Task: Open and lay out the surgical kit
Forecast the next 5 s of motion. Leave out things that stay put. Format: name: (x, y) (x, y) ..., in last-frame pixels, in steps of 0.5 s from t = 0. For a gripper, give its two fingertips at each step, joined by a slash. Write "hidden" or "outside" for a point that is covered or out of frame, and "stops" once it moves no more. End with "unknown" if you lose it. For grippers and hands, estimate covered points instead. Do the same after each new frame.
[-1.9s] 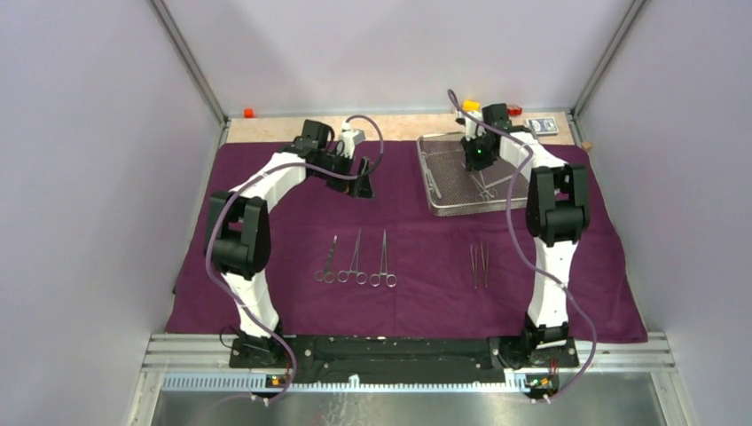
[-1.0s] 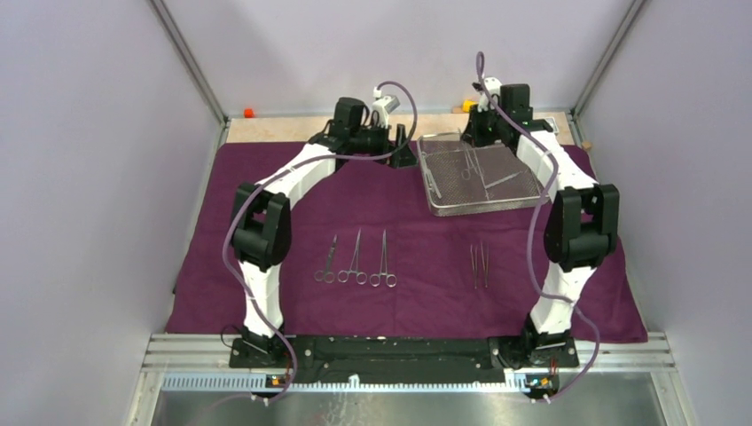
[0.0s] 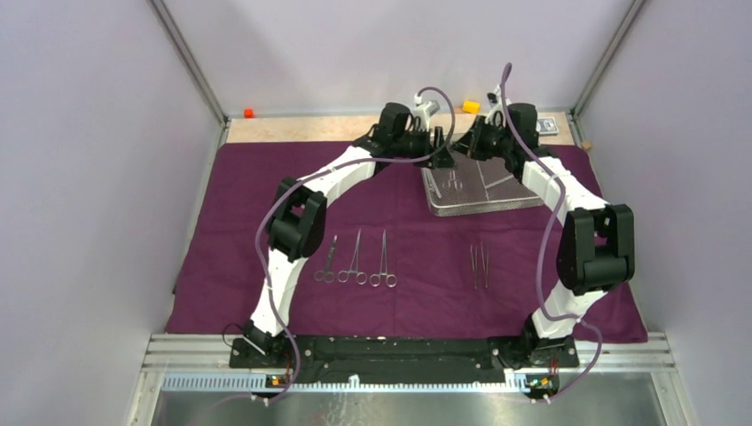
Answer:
steel ring-handled forceps: (452, 175) (451, 175) (451, 176) (449, 178) (448, 181) (434, 196) (412, 232) (408, 251) (406, 249) (405, 249) (402, 242)
robot's left gripper: (446, 164)/(457, 166) (454, 171)/(460, 171) (454, 170)/(460, 171) (456, 170)/(457, 170) (458, 170)/(458, 170) (446, 183)/(446, 183) (419, 240)/(419, 240) (419, 248)/(419, 248) (417, 245)/(417, 245) (416, 246)/(416, 246) (410, 239)/(410, 240)
robot's right gripper: (451, 147)/(451, 147) (450, 147)/(450, 147) (451, 148)/(451, 148) (451, 150)/(451, 150) (452, 149)/(452, 149) (452, 142)/(462, 141) (443, 174)/(451, 170) (433, 203)/(436, 196) (410, 221)/(411, 211) (404, 224)/(404, 218) (401, 218)/(401, 218)

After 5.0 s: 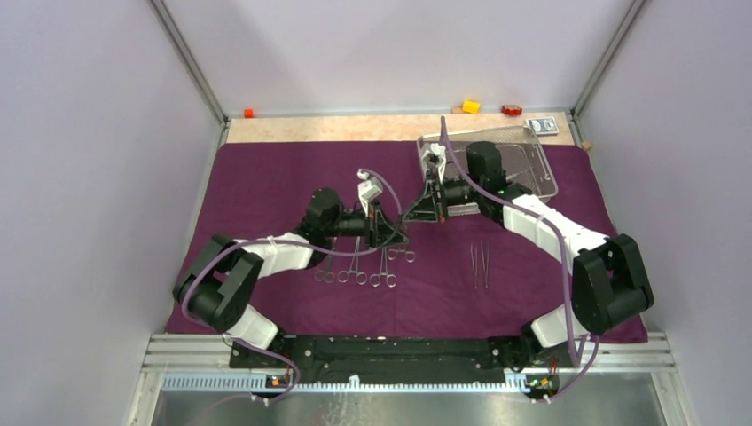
steel ring-handled forceps: (402, 241) (373, 232) (322, 257) (305, 257) (296, 260) stops
robot's left gripper: (408, 236)/(409, 238) (322, 176)/(338, 191) (267, 155)/(291, 159) (268, 154)/(291, 156) (269, 153)/(292, 157) (271, 155)/(294, 159) stops
robot's right gripper: (401, 217)/(401, 217) (371, 204)/(371, 204) (316, 230)/(316, 230) (295, 226)/(295, 226) (293, 235)/(293, 235) (292, 234)/(292, 234) (295, 237)/(295, 237) (297, 240)/(299, 240) (297, 240)/(300, 239) (298, 239)/(301, 238) (299, 235)/(302, 234)

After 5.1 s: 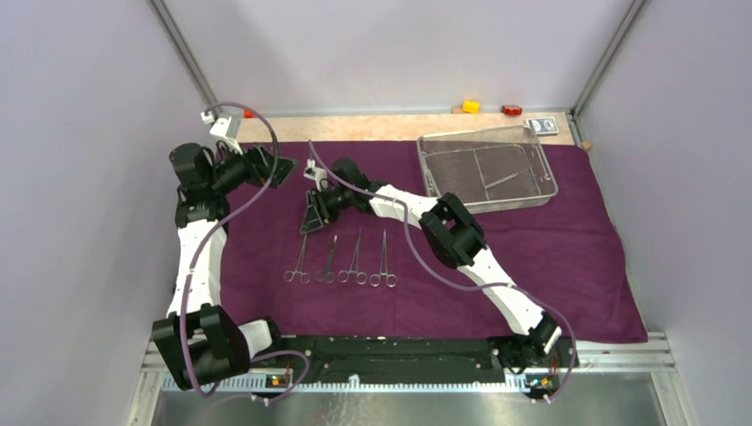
robot's left gripper: (273, 154)/(295, 160) (260, 140)/(286, 145) (278, 136)/(302, 148) (308, 142)/(329, 152) (311, 146)/(331, 153) (312, 150)/(331, 156) stops
robot's right gripper: (300, 232)/(304, 231) (317, 202)/(322, 200) (396, 148)/(404, 141) (444, 153)/(454, 147) (444, 179)/(452, 173) (434, 189)/(441, 183) (433, 187)/(440, 182) (437, 184)/(437, 184) (450, 180)/(450, 180) (445, 182)/(451, 178) (433, 169)/(441, 162)

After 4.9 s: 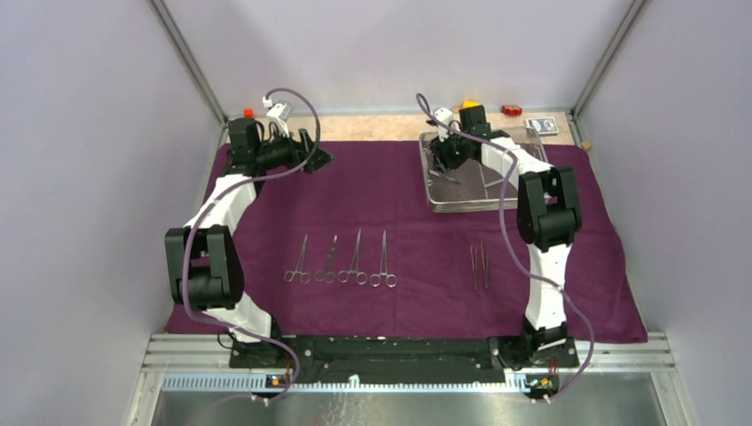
flat steel scalpel handle: (444, 178) (445, 177) (451, 172) (455, 169) (456, 168) (456, 168) (457, 168) (456, 168) (455, 167) (455, 174) (462, 157)
robot's right gripper: (434, 168)/(442, 162) (436, 175)/(440, 171) (446, 167)/(446, 167) (450, 168)/(451, 167) (438, 172)/(444, 164) (442, 181)/(446, 170) (439, 181)/(442, 171) (435, 179)/(437, 170) (434, 175)/(435, 173) (435, 171)/(435, 171) (440, 160)/(440, 160)

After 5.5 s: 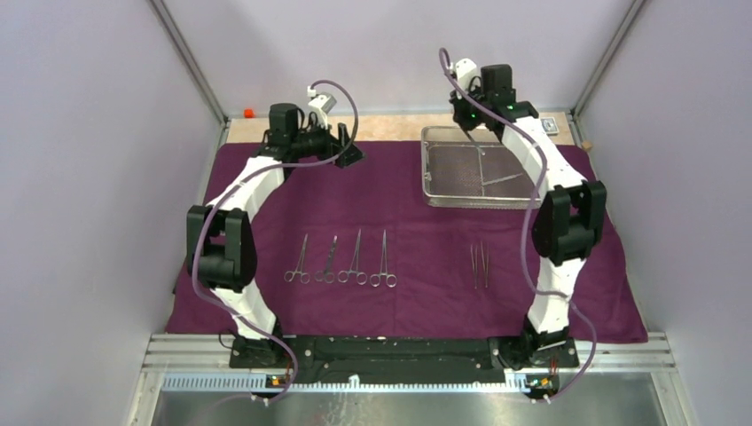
flat steel scalpel handle: (470, 139) (474, 191) (502, 231) (516, 253) (517, 258) stops
robot's left gripper: (345, 147)/(364, 155) (341, 154)/(362, 160) (338, 163)/(359, 168) (339, 164)/(360, 169) (339, 164)/(360, 169) (340, 164)/(360, 169) (340, 165)/(360, 169) (340, 159)/(361, 165) (341, 158)/(361, 168) (343, 166)/(362, 178) (346, 164)/(364, 177)
robot's right gripper: (453, 119)/(453, 119) (464, 166)/(464, 166) (503, 218)/(503, 218) (516, 230)/(516, 230) (516, 241)/(516, 241) (516, 238)/(516, 238) (516, 238)/(518, 237) (511, 184)/(521, 182) (486, 158)/(498, 152) (505, 161)/(515, 158) (515, 172)/(525, 171)

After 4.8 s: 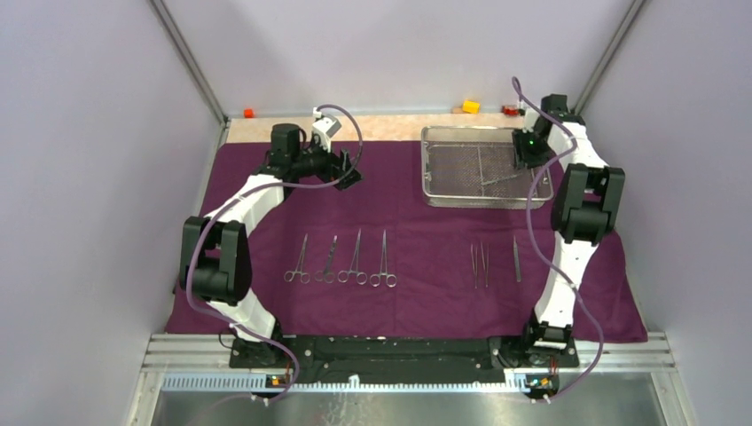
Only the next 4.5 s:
robot's right gripper: (515, 169)/(525, 168) (513, 174)/(524, 174) (511, 175)/(521, 176) (511, 175)/(520, 175) (510, 172)/(518, 173) (511, 167)/(516, 168) (510, 164)/(513, 164) (508, 159)/(512, 160) (507, 153)/(510, 154) (500, 149)/(507, 150)

